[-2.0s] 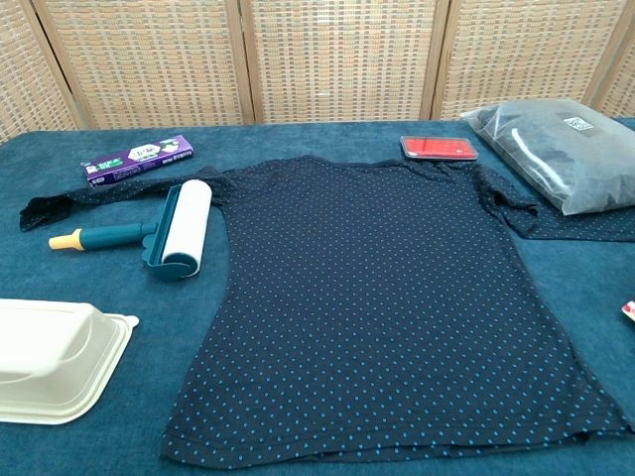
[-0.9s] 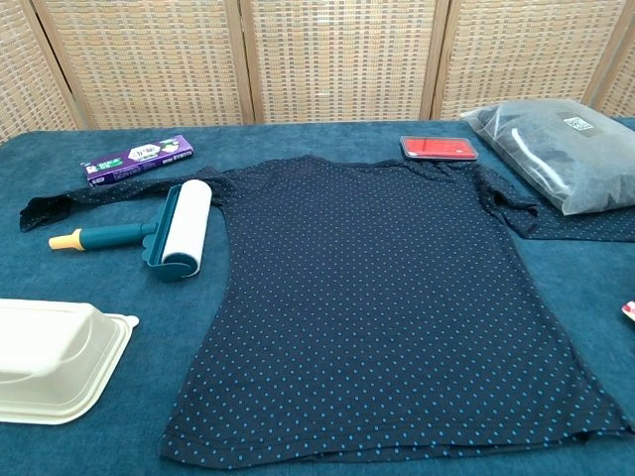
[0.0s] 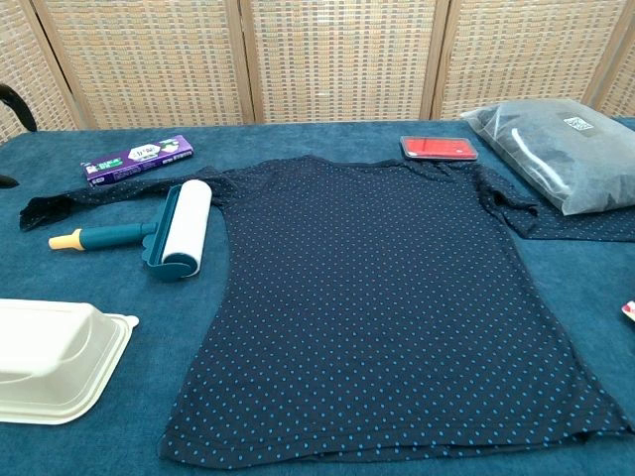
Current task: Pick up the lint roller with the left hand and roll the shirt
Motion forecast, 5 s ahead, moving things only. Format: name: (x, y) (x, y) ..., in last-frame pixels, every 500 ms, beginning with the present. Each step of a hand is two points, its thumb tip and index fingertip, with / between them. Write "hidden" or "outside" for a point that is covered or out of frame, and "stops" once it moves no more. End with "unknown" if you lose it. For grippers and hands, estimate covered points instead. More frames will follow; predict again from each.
teal lint roller: (157, 233) (157, 233) (157, 233) (157, 233) (161, 229) (178, 202) (203, 187) (229, 205) (223, 213) (225, 219) (260, 228)
left robot hand: (17, 183)/(34, 130) (65, 208)/(75, 170) (90, 237)/(101, 204) (108, 248)/(119, 218) (122, 246)/(124, 221) (133, 217)/(136, 190) (146, 193)/(164, 169) (186, 207)/(193, 180) (182, 213)/(192, 188) (185, 215)/(195, 190) (218, 228)/(229, 202)

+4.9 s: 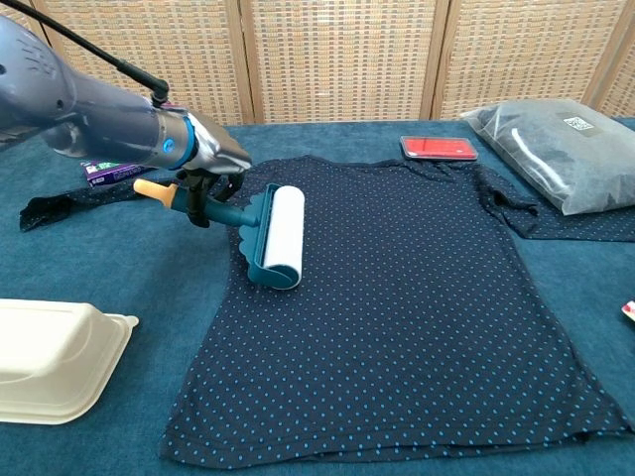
teal lint roller: (248, 226) (306, 234) (301, 236) (236, 234) (233, 234) (284, 240) (323, 244) (294, 233) (221, 206) (172, 190) (151, 234)
left robot hand: (207, 225)/(218, 200) (260, 239)/(273, 211) (256, 241)/(270, 213) (193, 237)/(206, 210) (189, 239)/(201, 212) (237, 250)/(252, 221) (274, 256)/(291, 226) (247, 242)/(262, 213) (179, 217)/(188, 188) (130, 206)/(137, 176) (121, 210)/(172, 128)

